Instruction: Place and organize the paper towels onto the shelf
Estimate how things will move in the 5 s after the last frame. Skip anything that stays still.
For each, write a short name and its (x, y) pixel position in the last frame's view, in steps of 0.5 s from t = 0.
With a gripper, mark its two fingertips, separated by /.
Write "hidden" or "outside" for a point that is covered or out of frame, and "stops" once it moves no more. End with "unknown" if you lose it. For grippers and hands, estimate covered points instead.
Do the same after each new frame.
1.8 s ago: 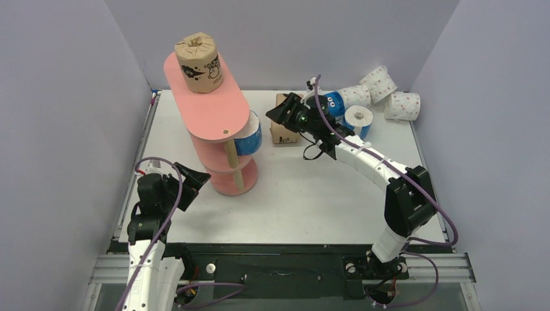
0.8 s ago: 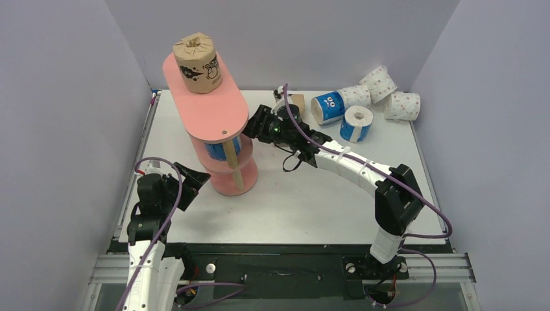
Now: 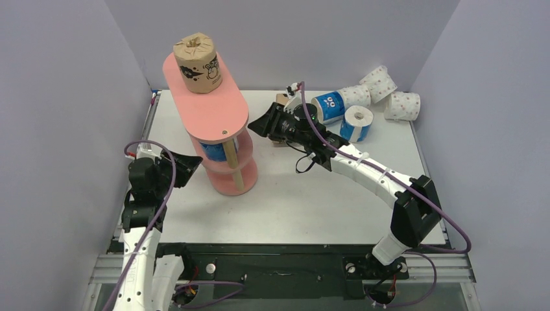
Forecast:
blue-wrapped paper roll: (219, 140) (221, 139) (219, 133) (217, 127) hidden hidden hidden hidden hidden hidden hidden
robot's left gripper: (196, 163)/(200, 157) (201, 148)/(202, 147) (203, 145)/(204, 145) (202, 142)/(203, 141) (201, 131)/(202, 131) (197, 127)/(198, 126) (197, 120)/(197, 119) (197, 115)/(197, 114) (188, 111)/(188, 110) (179, 125)/(180, 121) (173, 165)/(187, 147)
robot's right gripper: (249, 125)/(256, 127) (243, 136)/(247, 137) (235, 132)/(240, 133) (227, 123)/(231, 124) (227, 117)/(231, 119) (221, 105)/(226, 107) (221, 104)/(225, 107) (221, 100)/(225, 102) (226, 103)/(230, 106) (246, 107)/(253, 111) (313, 113)/(333, 123)

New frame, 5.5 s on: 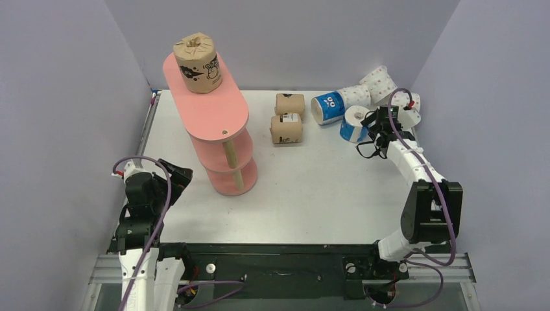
blue-wrapped paper roll: (357, 124) (357, 124) (355, 124) (355, 124) (355, 128) (334, 136) (307, 169) (293, 208) (290, 209) (293, 200) (297, 183)
robot's left gripper: (175, 190)/(190, 170) (178, 192)/(194, 173) (178, 193)/(194, 174) (180, 194)/(195, 175) (180, 194)/(195, 175) (184, 192)/(199, 174) (188, 194)/(201, 176) stops
robot's right gripper: (369, 124)/(383, 143) (367, 117)/(379, 134) (363, 114)/(374, 129) (361, 117)/(371, 129) (360, 120)/(368, 128) (345, 120)/(355, 128) (303, 179)/(316, 177) (293, 200)/(304, 195) (295, 199)/(315, 193) (295, 202)/(313, 200) (296, 201)/(307, 200)

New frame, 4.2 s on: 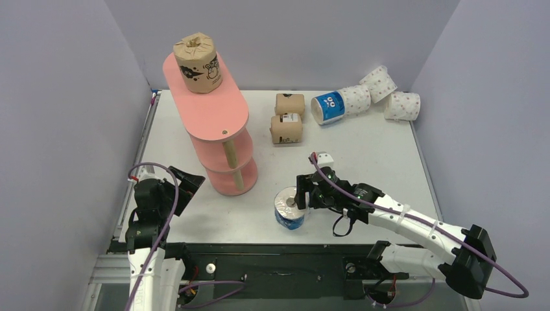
blue-wrapped paper roll: (290, 209) (295, 192) (299, 175) (288, 145) (271, 125) (259, 124) (248, 128) (241, 133) stops
robot's left gripper: (190, 196)/(202, 177) (190, 195)/(202, 177) (190, 195)/(202, 177) (187, 185)/(200, 166) stops
robot's right gripper: (296, 199)/(315, 196) (294, 202)/(310, 200) (303, 195)/(315, 194) (297, 125)/(310, 126) (276, 120)/(288, 122) (265, 113)/(278, 114) (254, 120)/(265, 122) (244, 123)/(255, 124) (240, 121)/(257, 125) (242, 123)/(261, 127) (271, 126)/(280, 128)

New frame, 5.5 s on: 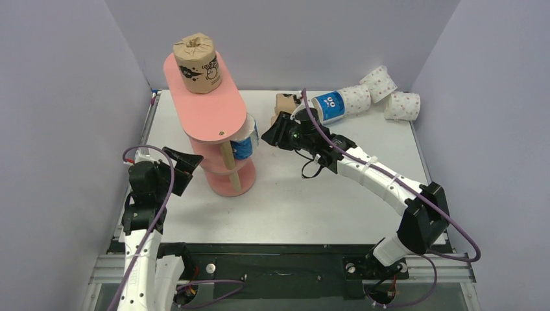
blue-wrapped paper roll: (241, 137) (228, 135) (223, 135) (222, 135) (222, 135) (219, 132) (217, 129) hidden hidden hidden hidden
robot's left gripper: (191, 174)/(201, 156) (192, 171)/(201, 154) (188, 160)/(196, 144) (196, 145)/(197, 142) (205, 140)/(205, 140) (208, 142)/(208, 142) (208, 144)/(208, 143) (209, 140)/(209, 140) (209, 138)/(209, 137) (209, 136)/(209, 136) (206, 134)/(206, 133)
robot's right gripper: (262, 137)/(270, 139) (245, 137)/(253, 138) (238, 135)/(245, 136) (241, 132)/(245, 133) (237, 135)/(240, 136) (234, 139)/(236, 139) (227, 133)/(230, 134) (225, 129)/(228, 129) (223, 128)/(226, 129) stops

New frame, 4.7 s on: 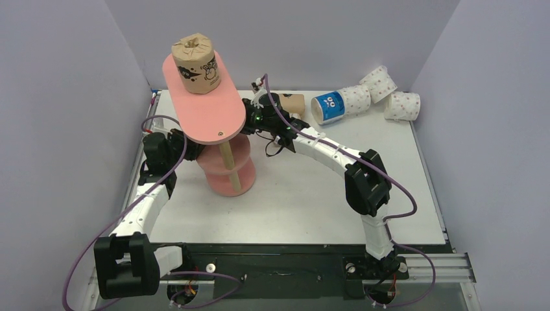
robot's left gripper: (209, 136)/(209, 136) (201, 132)/(201, 132) (180, 160)/(189, 144) (182, 187)/(194, 167) (193, 192)/(204, 173) (195, 195)/(205, 175) stops
robot's right gripper: (222, 124)/(225, 125) (230, 126)/(232, 127) (278, 124)/(289, 128) (336, 125)/(351, 137) (343, 117)/(353, 128) (349, 99)/(357, 110) (343, 99)/(350, 109) (331, 106)/(337, 116) (322, 115)/(330, 124) (338, 95)/(348, 106) (329, 102)/(338, 114)

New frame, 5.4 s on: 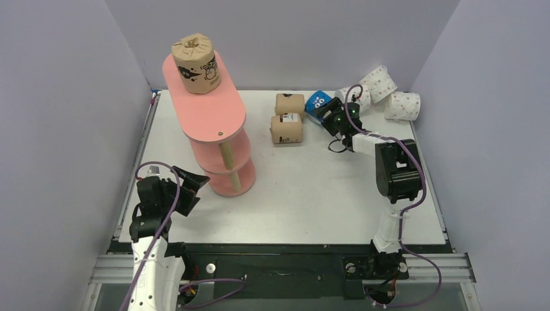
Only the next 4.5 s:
blue-wrapped paper roll: (321, 107) (322, 107) (322, 107) (322, 106) (322, 106) (322, 108) (326, 125) (319, 156) (313, 196) (311, 202)
robot's right gripper: (314, 111)/(323, 122) (328, 106)/(337, 118) (328, 100)/(337, 113) (326, 102)/(335, 115) (324, 102)/(331, 113) (324, 104)/(329, 111) (331, 112)/(338, 118) (315, 168)/(327, 167) (299, 204)/(309, 197) (294, 207)/(304, 199)

